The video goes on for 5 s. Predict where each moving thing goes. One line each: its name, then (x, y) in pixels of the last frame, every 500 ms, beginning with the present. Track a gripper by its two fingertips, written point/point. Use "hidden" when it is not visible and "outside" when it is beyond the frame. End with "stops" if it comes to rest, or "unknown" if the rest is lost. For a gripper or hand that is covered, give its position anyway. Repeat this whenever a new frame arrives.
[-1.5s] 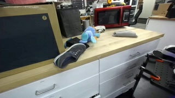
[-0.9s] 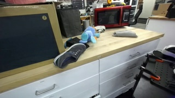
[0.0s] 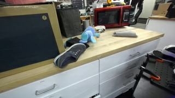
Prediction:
beige cloth: (100, 29) (100, 29) (100, 29) (100, 29) (100, 29) (100, 29) (100, 29) (100, 29) (100, 29) (102, 25) (105, 20)
gripper: (138, 7)/(132, 11) (129, 11)/(121, 15) (115, 13)/(108, 16) (109, 16)/(102, 19) (105, 20)/(99, 23) (102, 24)/(97, 27) (103, 26)/(98, 29) (105, 29)/(100, 32) (105, 29)/(102, 31) (103, 27)/(103, 27) (105, 15)/(105, 16)

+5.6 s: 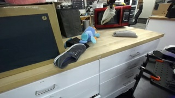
beige cloth: (108, 14) (116, 15) (120, 19) (121, 24) (122, 29) (122, 33) (122, 38) stops
gripper: (111, 7)/(111, 8) (119, 6)/(119, 7) (124, 9)/(123, 9) (125, 13)/(124, 14) (126, 16)/(124, 17) (128, 14)/(122, 17) (132, 7)/(123, 12) (134, 7)/(125, 12) (134, 8)/(125, 12) (134, 17)/(126, 19) (130, 24)/(122, 24)

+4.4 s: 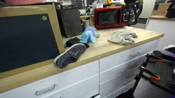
folded grey cloth: (125, 34) (125, 34) (125, 34) (125, 34) (125, 34) (125, 33) (124, 32) (123, 30) (126, 28) stops
gripper: (135, 15)/(126, 18) (131, 23)/(122, 23) (127, 26)/(119, 26) (129, 28)/(121, 28) (132, 31)/(124, 33) (129, 33)/(126, 33) (126, 31)/(125, 31) (125, 30)/(125, 30) (129, 28)/(128, 28) (131, 23)/(127, 24) (131, 19)/(123, 21)

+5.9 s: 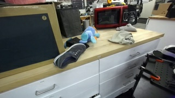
beige cloth: (122, 38) (122, 38) (122, 38) (122, 37) (123, 36) (124, 35) (124, 34) (121, 33) (116, 33) (113, 34) (114, 35)
gripper: (136, 22)/(128, 23) (140, 25)/(131, 25) (136, 30)/(127, 29) (132, 34)/(127, 33) (130, 36)/(129, 36) (128, 30)/(127, 29) (126, 19)/(125, 19) (115, 21)/(115, 21) (107, 24)/(106, 24) (106, 22)/(104, 22) (112, 21)/(105, 19)

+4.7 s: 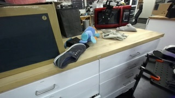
beige cloth: (114, 35) (114, 35) (114, 35) (114, 35) (114, 35) (116, 35) (126, 33) (129, 33) stops
gripper: (107, 21)/(104, 20) (114, 22)/(106, 21) (118, 29)/(110, 29) (116, 32)/(110, 32) (114, 33)/(112, 33) (115, 31)/(115, 32) (129, 32)/(129, 32) (134, 29)/(134, 29) (131, 24)/(128, 25) (132, 23)/(126, 25) (135, 25)/(129, 27)

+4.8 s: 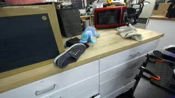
beige cloth: (130, 33) (130, 33) (130, 34) (130, 34) (128, 34) (124, 34) (119, 35) stops
gripper: (135, 24)/(128, 26) (134, 28)/(130, 29) (132, 29)/(132, 30) (129, 29)/(129, 29) (118, 27)/(118, 27) (107, 26)/(107, 26) (103, 25)/(102, 25) (111, 22)/(106, 22) (129, 20)/(121, 22) (133, 24)/(125, 26) (131, 26)/(126, 29)

